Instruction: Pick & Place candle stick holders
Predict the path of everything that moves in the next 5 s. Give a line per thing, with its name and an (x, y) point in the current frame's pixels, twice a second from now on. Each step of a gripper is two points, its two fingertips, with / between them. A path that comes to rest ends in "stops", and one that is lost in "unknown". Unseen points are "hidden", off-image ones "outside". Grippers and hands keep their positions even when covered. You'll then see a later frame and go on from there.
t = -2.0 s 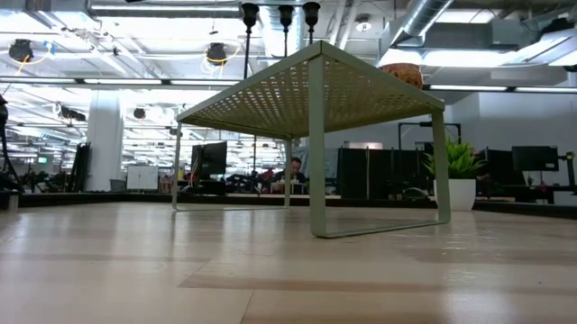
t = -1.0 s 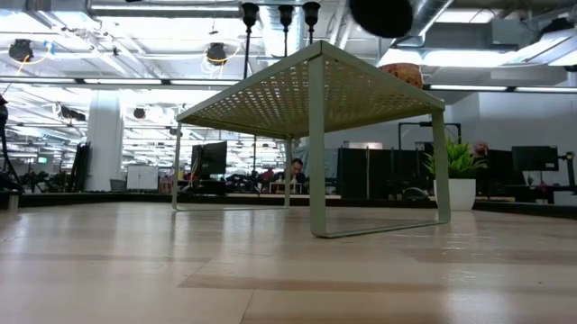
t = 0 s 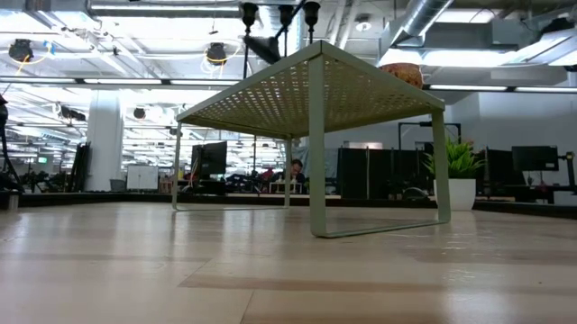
black candlestick holder: (283, 26) (295, 34) (307, 42) (291, 46) (280, 41) (279, 40) (279, 40) (279, 40) (279, 40) (285, 38) (284, 41)
left gripper: outside outside outside outside outside outside (251, 24)/(265, 17) (259, 44)/(284, 38) (267, 47)/(293, 42) (282, 47)/(292, 44) (279, 57)/(285, 54)
right gripper: outside outside (321, 7)/(334, 3) (299, 8)/(324, 9) outside outside outside outside outside outside outside

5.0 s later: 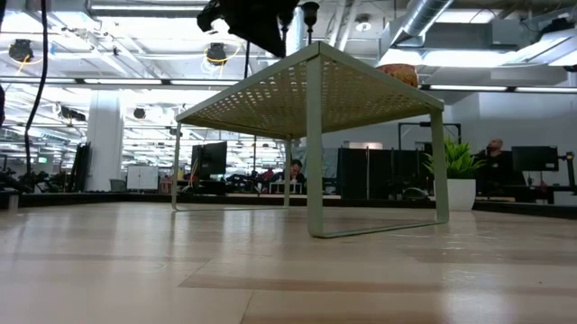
left gripper: (279, 57)/(285, 54) (271, 36)/(287, 27) outside outside outside outside outside outside outside outside outside

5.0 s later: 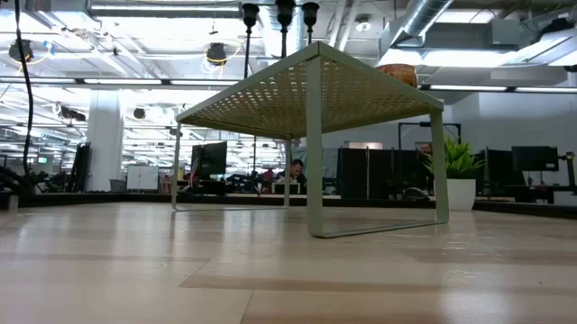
gray patterned candle holder: hidden hidden hidden hidden (315, 15) (299, 36) (290, 50) (289, 59) (289, 65) stops
right gripper: outside outside outside outside (300, 5)/(330, 21) (288, 32)/(309, 46) (283, 51)/(300, 61) (283, 61)/(300, 69) (282, 65)/(302, 72) (285, 52)/(309, 63) (302, 0)/(329, 27)

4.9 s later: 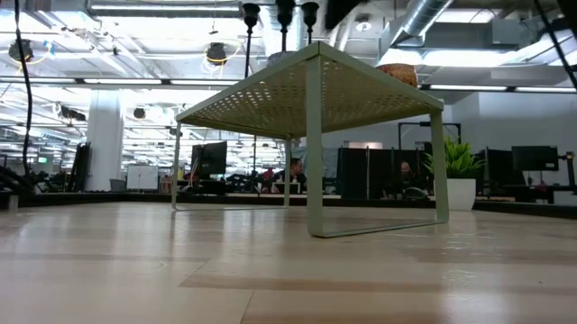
maroon patterned candle holder: hidden hidden hidden hidden hidden hidden (122, 0) (233, 0) (292, 13) (304, 28) (326, 44)
left gripper: outside outside outside outside outside outside (104, 14)/(149, 0) (227, 25)/(261, 0) (283, 50)/(323, 2) (283, 56)/(335, 8) (285, 54)/(318, 3)

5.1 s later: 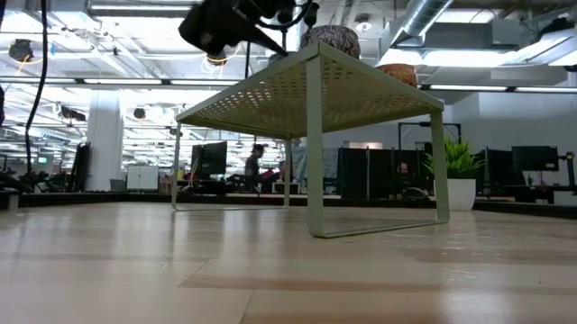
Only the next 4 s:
left gripper: (286, 54)/(315, 2) outside outside outside outside (68, 29)/(89, 3) (58, 73)/(80, 39) (39, 86)/(64, 50) (34, 109)/(64, 74)
right gripper: outside outside outside outside outside (499, 13)/(522, 72) (495, 38)/(521, 87) stops

